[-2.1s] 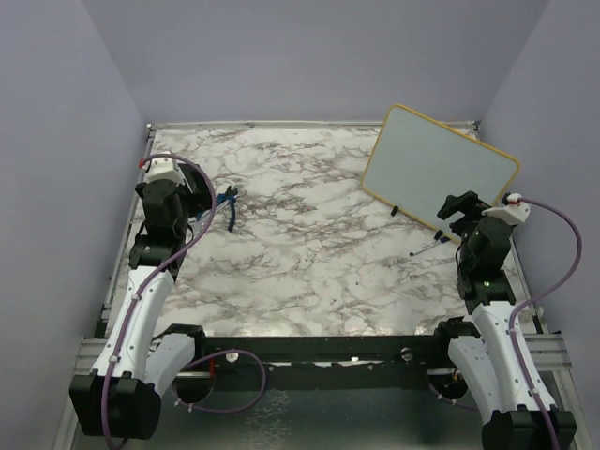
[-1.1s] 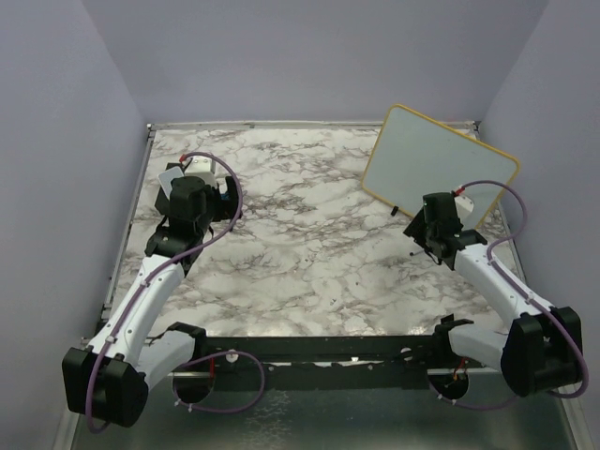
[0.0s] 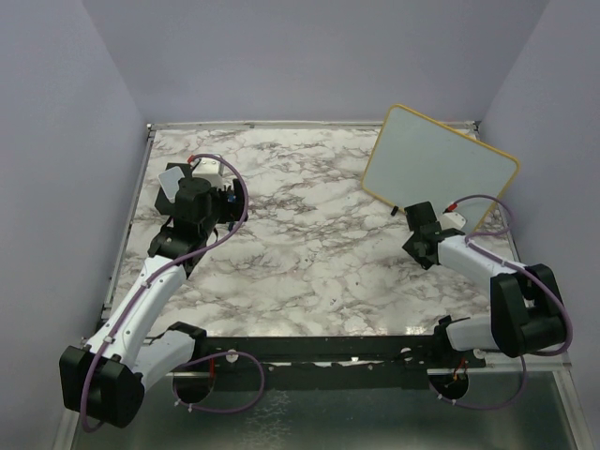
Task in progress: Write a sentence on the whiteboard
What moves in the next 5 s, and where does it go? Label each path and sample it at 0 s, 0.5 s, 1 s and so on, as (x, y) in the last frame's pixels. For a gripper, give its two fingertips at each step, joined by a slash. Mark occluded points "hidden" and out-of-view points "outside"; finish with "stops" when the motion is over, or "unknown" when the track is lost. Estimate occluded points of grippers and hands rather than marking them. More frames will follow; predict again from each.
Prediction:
white marker pen: hidden hidden hidden hidden hidden hidden (366, 254) (339, 242) (320, 229) (314, 228) (311, 229)
blue marker cap: hidden hidden hidden hidden hidden hidden (368, 237) (336, 223) (311, 209) (302, 208) (299, 210)
robot's left gripper: (210, 197)/(244, 198) (210, 196)/(244, 198) (213, 196)/(247, 199) (213, 196)/(248, 199) (214, 196)/(248, 199) (216, 196)/(251, 200) (221, 196)/(255, 201) (248, 200)/(277, 197) (280, 202)/(296, 189) (296, 208)/(304, 200) (300, 201)/(302, 200)
robot's right gripper: (413, 250)/(423, 258) (415, 253)/(420, 257) (420, 259)/(422, 261) (419, 256)/(423, 260) (419, 260)/(422, 263) (411, 266)/(411, 266) (369, 274)/(369, 274) (337, 254)/(337, 254) (327, 248)/(327, 248) (322, 245)/(322, 245) (322, 247)/(322, 247)

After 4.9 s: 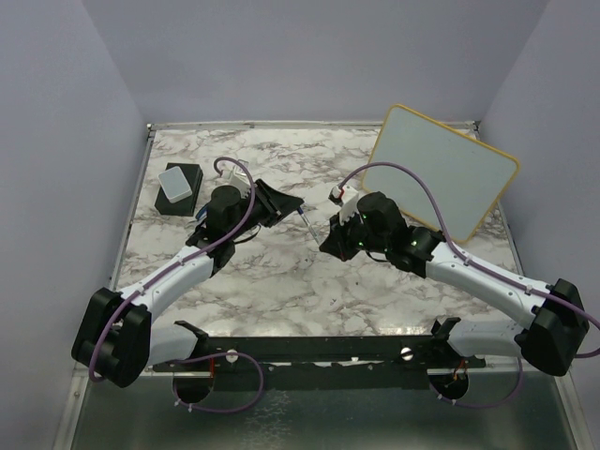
white marker pen: (311, 230) (309, 228) (308, 214) (306, 211) (306, 212) (306, 212) (306, 213) (306, 215) (308, 219) (311, 222) (312, 223)
blue marker cap: (299, 210) (295, 211) (287, 202) (284, 202) (284, 202) (283, 202) (283, 203) (284, 204) (287, 208) (290, 211) (291, 212)
robot's left gripper: (299, 202)/(302, 200) (296, 204)/(296, 203) (286, 195)/(286, 195) (283, 195)/(283, 195) (282, 194)/(282, 194) (282, 196)/(282, 196) (282, 197)/(282, 196) (282, 198)/(282, 197) (285, 202)/(285, 201) stops
robot's right gripper: (321, 247)/(321, 247) (318, 244)/(333, 233) (310, 224)/(324, 214) (302, 219)/(313, 212) (297, 214)/(305, 210) (297, 215)/(303, 212) (299, 214)/(301, 213) (301, 215)/(302, 215) (306, 219)/(307, 219) (310, 221)/(310, 220) (311, 222)/(312, 221)

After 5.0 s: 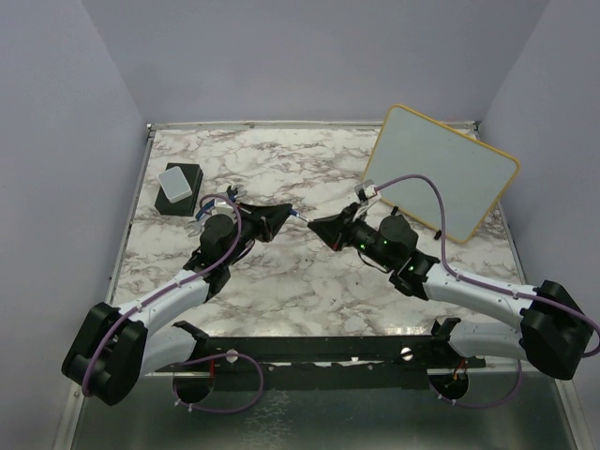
white marker pen: (312, 223) (312, 221) (330, 220) (348, 218) (361, 217) (372, 215) (381, 206) (395, 176) (393, 151) (405, 142) (428, 142)
blue marker cap: (291, 212) (265, 201) hidden hidden hidden (274, 251) (273, 250) (273, 250) (273, 250) (273, 250) hidden
robot's left gripper: (288, 204)/(288, 203) (263, 195)/(263, 195) (243, 197)/(243, 197) (253, 205)/(253, 205) (268, 241)/(269, 241) (271, 248)/(278, 249) (263, 221)/(293, 226) (229, 172)/(262, 171) (235, 184)/(266, 186) (300, 197)/(325, 201) (364, 222)/(386, 230)
robot's right gripper: (311, 222)/(312, 221) (316, 224)/(317, 224) (326, 228)/(327, 228) (351, 221)/(352, 220) (376, 217)/(377, 217) (378, 216)/(379, 216) (384, 204)/(385, 204) (397, 177)/(398, 177) (393, 151)/(394, 151) (410, 144)/(411, 144) (431, 150)/(432, 150)

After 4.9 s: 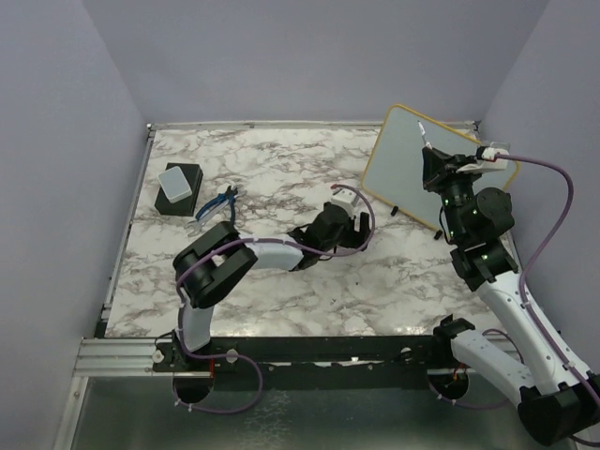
white marker pen: (427, 142) (430, 146) (432, 148) (432, 149) (431, 149) (431, 151) (430, 151) (430, 154) (431, 156) (432, 160) (432, 161)
yellow-framed whiteboard: (437, 172) (437, 172) (437, 172) (437, 172) (437, 172) (418, 177) (397, 184) (387, 191) stops
robot's left gripper: (347, 224)/(370, 231) (377, 217)/(396, 225) (386, 211)/(398, 217) (388, 207)/(396, 211) (390, 208)/(393, 209) (380, 215)/(382, 216) (360, 228)/(363, 228) (356, 238)/(359, 238) (352, 242)/(361, 243) (328, 254)/(352, 261) (309, 211)/(337, 219)
robot's right gripper: (428, 148)/(429, 148) (433, 154)/(434, 154) (435, 155)/(436, 155) (434, 156)/(436, 156) (434, 156)/(435, 156) (433, 156)/(434, 156) (432, 157)/(433, 157) (432, 161)/(433, 161) (434, 162)/(435, 163) (435, 167)/(436, 167) (435, 169)/(436, 169)

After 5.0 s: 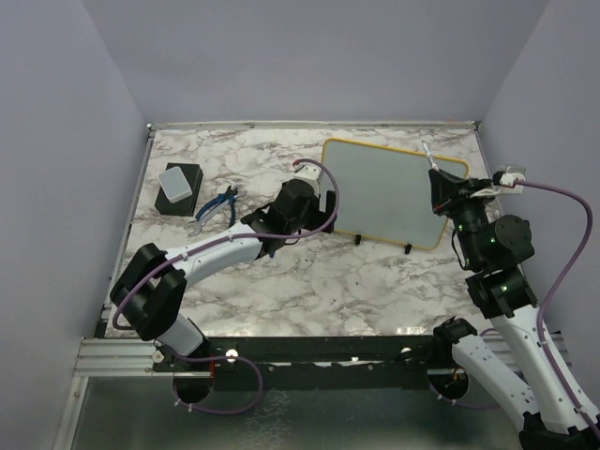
white marker pen: (432, 161) (430, 161) (429, 161) (429, 161) (406, 169) (380, 180) (367, 185) (359, 186) (358, 177) stops
robot's left gripper: (308, 208)/(336, 216) (312, 190)/(337, 199) (320, 188)/(344, 199) (331, 190)/(354, 202) (316, 185)/(343, 195) (308, 143)/(333, 150) (308, 153)/(328, 161) (316, 160)/(330, 166) (327, 168)/(335, 172) stops
robot's right gripper: (434, 169)/(435, 169) (433, 169)/(434, 169) (432, 169)/(433, 169) (432, 169)/(433, 169) (409, 174)/(411, 174) (380, 185)/(381, 185) (367, 191)/(368, 190) (362, 191)/(363, 190) (361, 179)/(362, 179) stops

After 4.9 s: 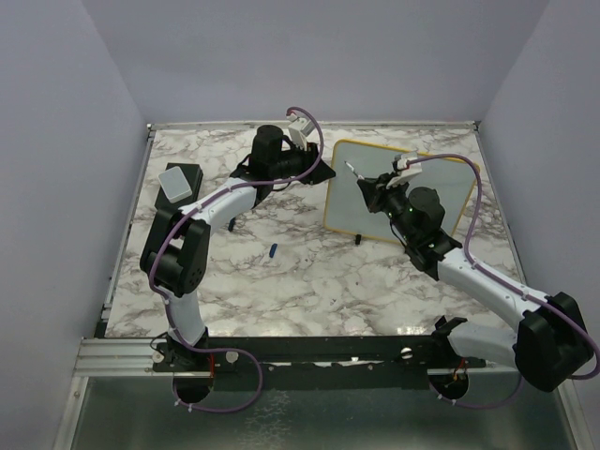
white marker pen: (358, 175) (358, 182) (361, 182) (363, 180) (364, 185) (367, 185) (370, 180) (373, 177) (375, 185) stops
robot's right gripper: (362, 179)/(363, 178) (361, 186)/(362, 185) (363, 186)/(364, 186) (368, 182)/(369, 182) (368, 184)/(369, 184) (369, 191)/(370, 191) (374, 181)/(375, 180) (377, 180)/(378, 180) (378, 188)/(379, 188) stops

